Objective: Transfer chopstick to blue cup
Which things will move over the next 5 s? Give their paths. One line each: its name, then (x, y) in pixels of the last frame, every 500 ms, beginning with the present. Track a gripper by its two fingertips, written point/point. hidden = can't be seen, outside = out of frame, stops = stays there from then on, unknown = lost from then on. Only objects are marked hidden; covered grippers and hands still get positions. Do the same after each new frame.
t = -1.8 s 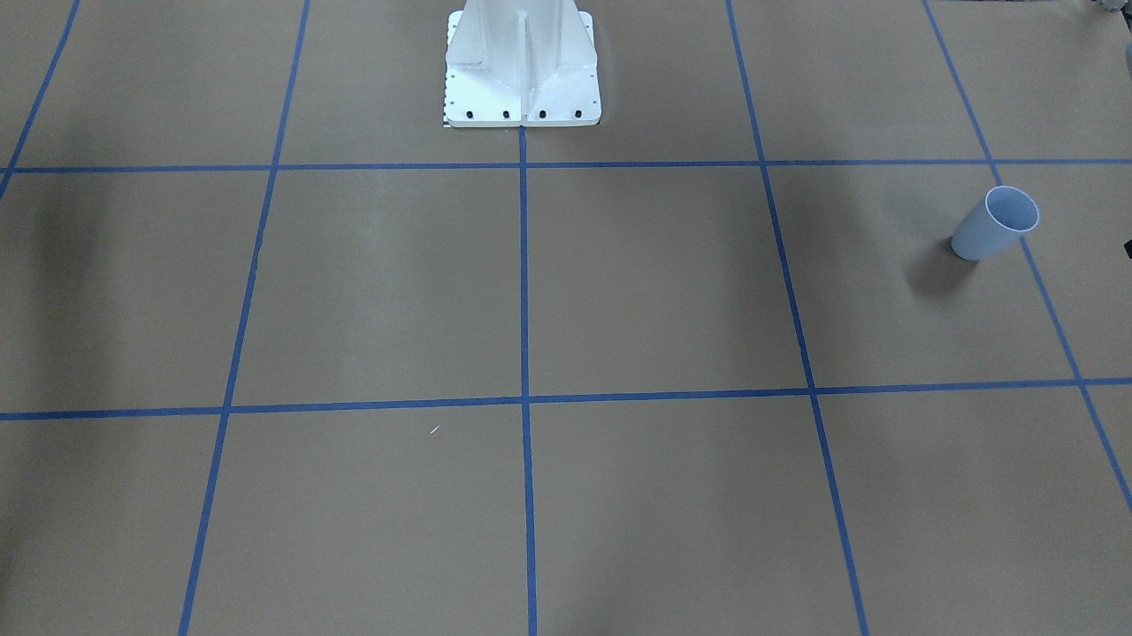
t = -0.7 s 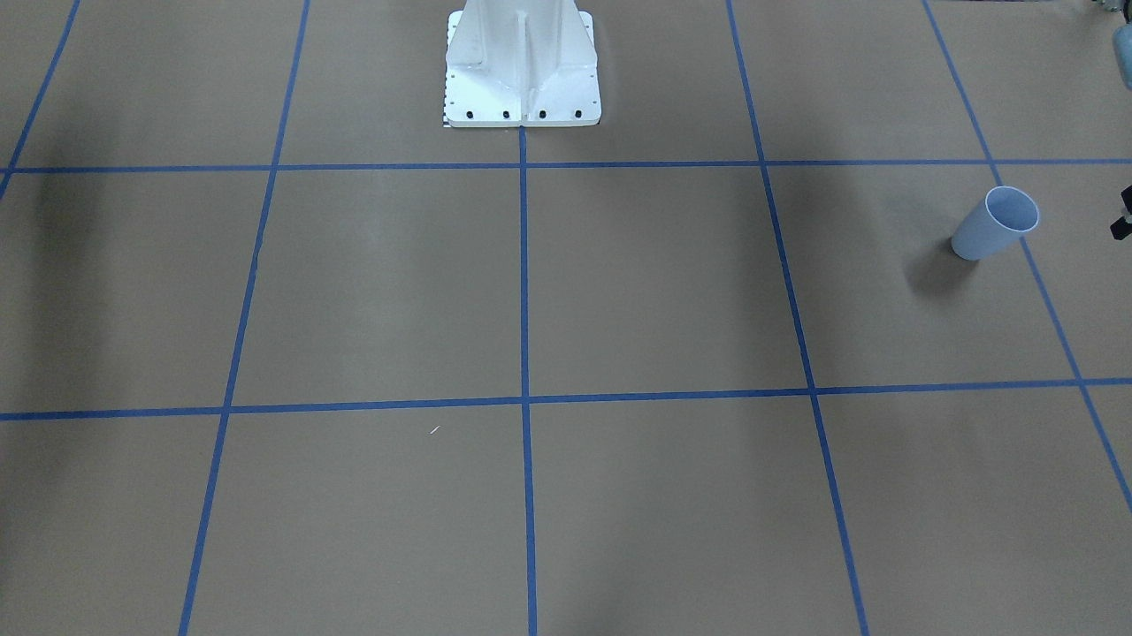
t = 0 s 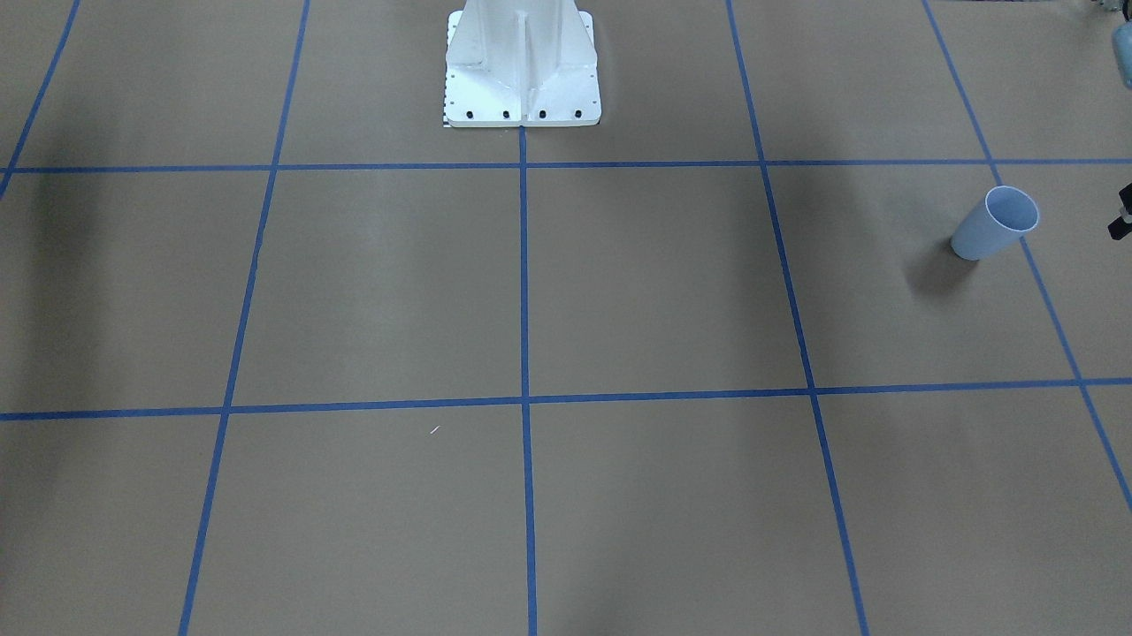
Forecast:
blue cup: (994, 223) (994, 223) (994, 223) (994, 223) (994, 223) (994, 223) (994, 223) (994, 223) (992, 224) (956, 249) (825, 278)
robot's left gripper: outside/(1115, 235) outside/(1116, 237) outside/(1116, 238) outside/(1116, 238) outside/(1113, 238) (1102, 230)/(1044, 226) (1068, 214)/(1014, 211) (1057, 214)/(1010, 212) (1039, 219)/(1011, 218) (999, 232)/(997, 231) (894, 296)/(891, 296)

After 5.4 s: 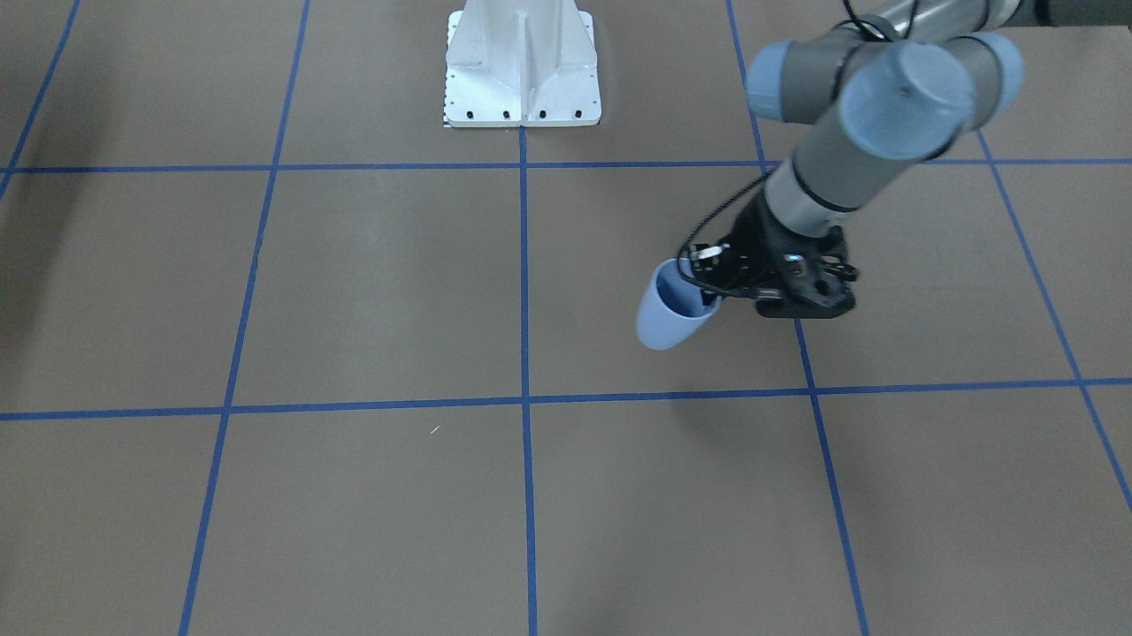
blue cup: (677, 304) (553, 310) (530, 317) stops
robot's left gripper: (713, 299)/(710, 299) (576, 295)/(572, 295) (559, 305)/(556, 305) (552, 311)/(549, 311) (567, 306)/(534, 308) (634, 285)/(565, 289) (648, 285)/(580, 289) (649, 285)/(581, 290) (650, 287)/(582, 292) stops

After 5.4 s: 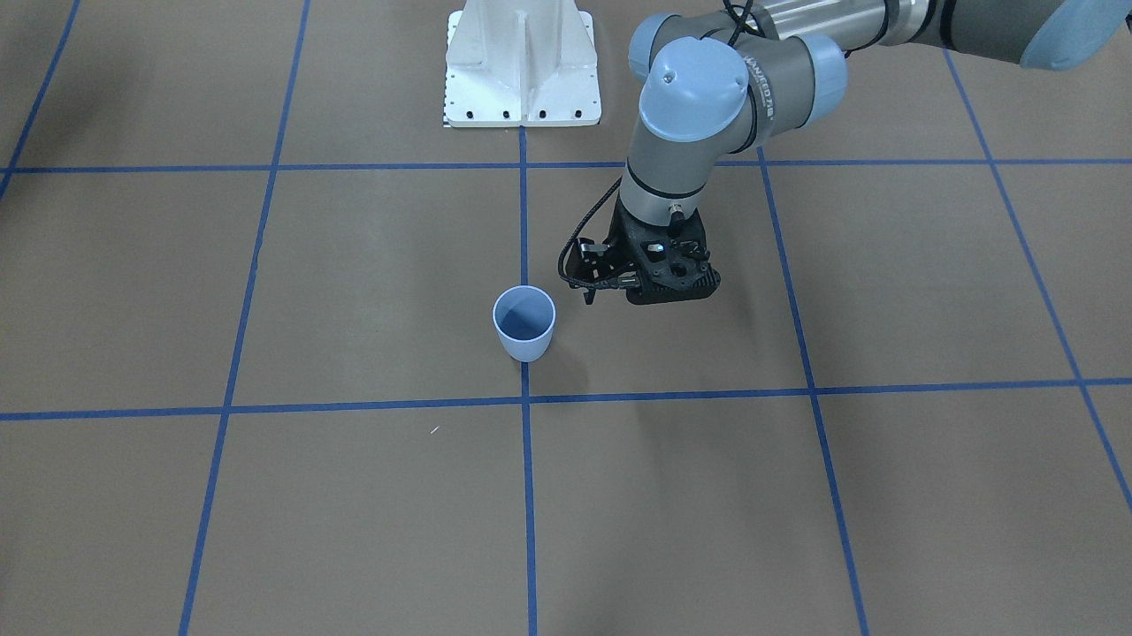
pink chopstick: hidden hidden hidden hidden hidden hidden hidden hidden (36, 281) (192, 282) (348, 283)
robot's left gripper: (658, 292)/(591, 298) (660, 293)/(593, 299) (660, 293)/(594, 299) (664, 295)/(598, 301) (662, 296)/(596, 301) (668, 307)/(605, 312) (668, 311)/(605, 315) (679, 308)/(616, 312) (751, 310)/(685, 308) (819, 309)/(752, 305) (839, 313)/(772, 310)
robot's right gripper: outside outside outside outside outside outside outside outside outside (231, 215)/(222, 214) (436, 221)/(426, 220)

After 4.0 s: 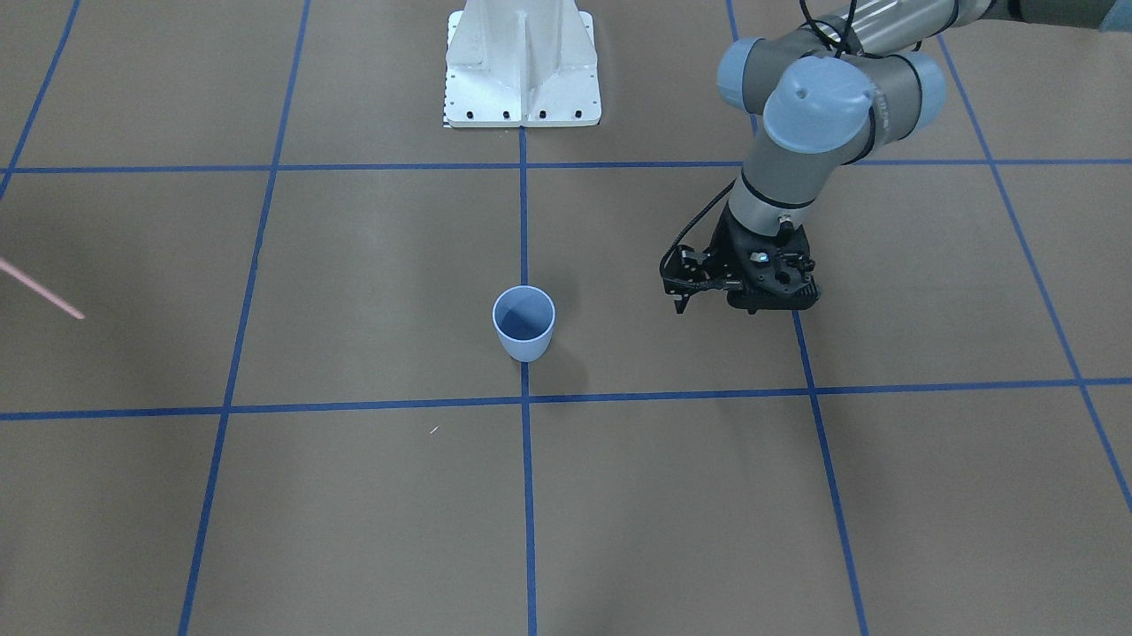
pink chopstick: (28, 281) (184, 282) (340, 283) (495, 284) (507, 291) (498, 298) (493, 308) stops
robot's left gripper: (746, 310)/(680, 308) (816, 309)/(750, 305) (839, 313)/(772, 310) (836, 310)/(769, 306) (834, 310)/(768, 307) (830, 314)/(765, 313) (832, 315)/(767, 314) (897, 316)/(828, 312) (978, 319)/(905, 310) (999, 318)/(926, 306) (1059, 323)/(985, 307)
robot's right gripper: outside (218, 212)/(209, 211) (429, 221)/(420, 220) (489, 238)/(480, 236) (490, 248)/(481, 246) (494, 254)/(478, 251) (448, 251)/(384, 238) (248, 281)/(172, 271) (87, 316)/(5, 315) (13, 345)/outside outside

